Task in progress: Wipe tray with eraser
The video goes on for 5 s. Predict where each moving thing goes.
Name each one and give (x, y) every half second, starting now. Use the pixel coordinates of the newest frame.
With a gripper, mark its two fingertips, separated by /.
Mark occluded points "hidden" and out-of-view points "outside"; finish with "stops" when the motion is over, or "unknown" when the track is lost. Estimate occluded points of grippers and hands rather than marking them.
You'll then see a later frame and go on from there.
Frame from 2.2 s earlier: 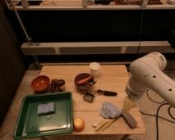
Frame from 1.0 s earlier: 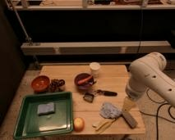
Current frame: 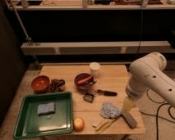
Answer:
robot's right gripper: (132, 92)/(126, 112) (133, 93)/(127, 112) (145, 105)/(136, 121) (142, 110)/(135, 123) (139, 112)/(129, 128) (135, 109)/(125, 125) (135, 109)/(126, 125) (134, 110)/(125, 125) (132, 112)/(123, 125) (130, 114)/(124, 122) (130, 116)/(129, 117)

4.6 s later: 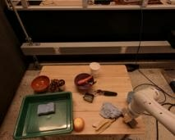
grey eraser: (129, 118) (132, 117) (130, 103) (124, 92) (101, 94) (98, 95) (95, 95) (84, 94) (65, 92) (50, 100) (44, 109)
light blue cloth: (110, 111) (113, 112) (121, 112) (128, 113) stops
robot's right gripper: (129, 115)/(125, 121) (131, 115)/(131, 115) (136, 102)/(135, 102) (123, 93)/(122, 94) (101, 96)/(101, 97) (94, 98)/(94, 99) (94, 98)/(93, 99) (87, 95)/(87, 96) (66, 94)/(66, 95) (45, 102)/(45, 103) (45, 113)/(45, 114)

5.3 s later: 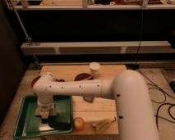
grey eraser: (46, 112) (44, 117) (47, 123) (56, 121) (54, 116) (47, 115) (47, 120) (52, 119) (50, 115) (46, 116) (49, 119)
robot's right gripper: (46, 114)/(46, 115) (44, 117)/(44, 118) (45, 129)/(45, 130) (55, 123)/(55, 125) (58, 116)/(58, 117) (45, 117)/(45, 118) (47, 123)/(47, 124) (54, 123)/(54, 124) (50, 115)/(50, 117) (45, 118)/(45, 119) (49, 122)/(49, 123)

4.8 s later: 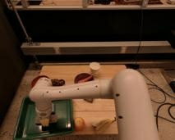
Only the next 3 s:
grey eraser: (46, 119) (53, 120) (53, 113) (47, 115) (46, 118) (50, 117) (54, 113)
robot's right gripper: (46, 121)/(46, 122) (52, 121)/(52, 122) (53, 115)/(53, 116) (46, 116)/(46, 117) (46, 120)/(46, 122) (50, 120)/(50, 121) (54, 114)/(54, 115)

